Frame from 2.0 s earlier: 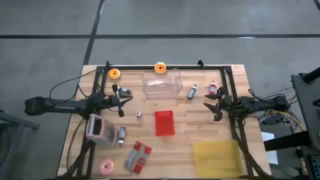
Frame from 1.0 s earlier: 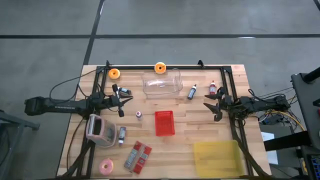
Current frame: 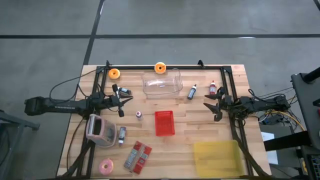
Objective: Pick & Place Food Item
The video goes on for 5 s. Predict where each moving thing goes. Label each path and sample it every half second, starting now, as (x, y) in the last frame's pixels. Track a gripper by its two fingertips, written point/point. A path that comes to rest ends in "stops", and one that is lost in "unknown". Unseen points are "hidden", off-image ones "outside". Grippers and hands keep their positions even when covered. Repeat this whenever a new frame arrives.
robot's right gripper: (204, 103)/(204, 96) (204, 103)/(204, 96) (204, 103)/(204, 96) (203, 103)/(204, 97) (204, 103)/(204, 97) (205, 103)/(206, 96) (206, 103)/(206, 96) (216, 86)/(218, 81) (209, 80)/(214, 76) (207, 82)/(213, 81) (195, 85)/(202, 84)

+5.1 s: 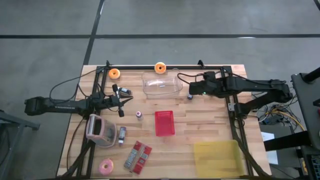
robot's right gripper: (194, 85)/(201, 85) (193, 85)/(199, 86) (191, 89)/(197, 91) (190, 93)/(196, 95) (191, 92)/(197, 94) (191, 90)/(196, 93) (191, 87)/(196, 90) (193, 90)/(198, 93) (192, 92)/(197, 95) stops

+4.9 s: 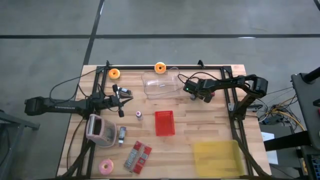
black food coloring bottle: (194, 93) (194, 93) (194, 90) hidden hidden hidden (178, 80) (173, 80) (171, 82) stops
robot's right gripper: (193, 93)/(196, 95) (193, 93)/(196, 95) (192, 88)/(196, 90) (190, 83)/(194, 84) (180, 76)/(184, 76) (171, 76)/(174, 74) (166, 78)/(169, 76) (167, 80)/(171, 79) (167, 82)/(171, 81) stops

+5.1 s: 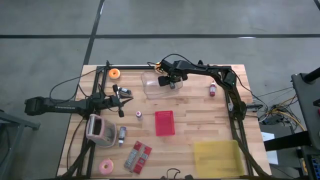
robot's right gripper: (167, 83)/(171, 82) (165, 81)/(168, 79) (163, 84)/(164, 81) (165, 86)/(165, 83) (164, 88)/(165, 84) (165, 89)/(166, 85) (165, 90)/(166, 86) (163, 89)/(165, 85) (163, 89)/(165, 85) (162, 83)/(165, 79) (170, 73)/(175, 69)

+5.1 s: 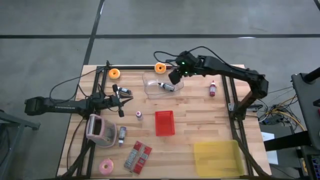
robot's right gripper: (174, 73)/(178, 70) (195, 77)/(201, 76) (203, 86)/(209, 85) (209, 90)/(215, 91) (209, 89)/(214, 90) (209, 90)/(214, 91) (209, 91)/(214, 92) (209, 91)/(214, 92) (209, 91)/(213, 92) (209, 91)/(213, 92) (207, 89)/(211, 89)

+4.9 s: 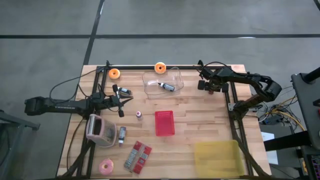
red food coloring bottle: (211, 87) (202, 81) (193, 76) (183, 72) (171, 74) (166, 77) (165, 81) (166, 82) stops
robot's right gripper: (208, 90)/(212, 90) (203, 85)/(207, 85) (191, 78)/(194, 77) (181, 77)/(184, 75) (169, 79)/(172, 77) (168, 83)/(170, 80) (168, 87)/(170, 84) (169, 87)/(170, 84) (169, 87)/(171, 84) stops

